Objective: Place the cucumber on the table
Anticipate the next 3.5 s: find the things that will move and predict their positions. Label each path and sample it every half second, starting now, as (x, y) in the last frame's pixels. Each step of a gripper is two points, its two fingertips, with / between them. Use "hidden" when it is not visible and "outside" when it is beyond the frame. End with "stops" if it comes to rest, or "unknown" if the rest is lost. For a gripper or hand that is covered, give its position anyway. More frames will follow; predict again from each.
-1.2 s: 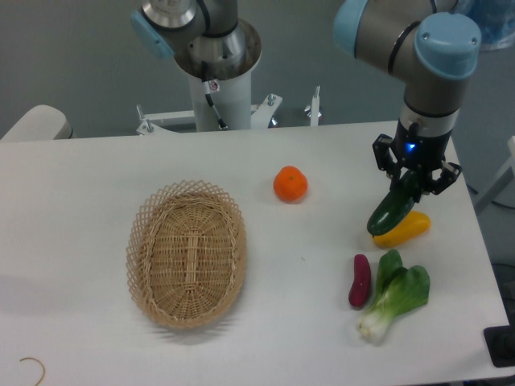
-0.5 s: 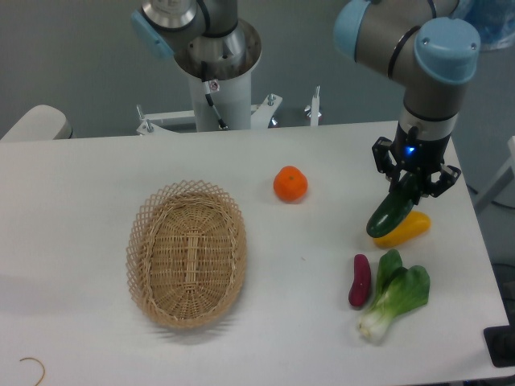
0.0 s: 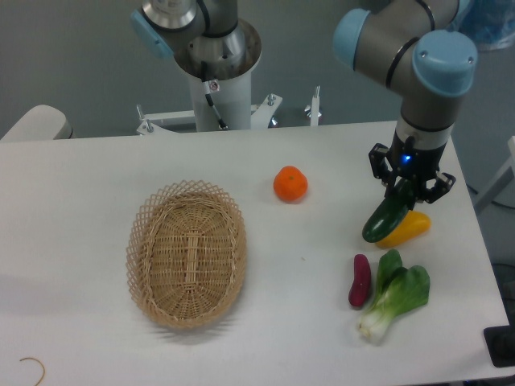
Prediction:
dark green cucumber: (391, 210) (368, 242) (346, 267) (325, 283) (304, 298) (292, 304) stops
gripper: (410, 204)/(394, 196) (389, 227)/(373, 220) (349, 274)/(333, 269) (312, 290)/(297, 286) (304, 295)/(289, 291) (320, 299)/(278, 290) (348, 306)/(300, 297) (422, 244)/(371, 228)

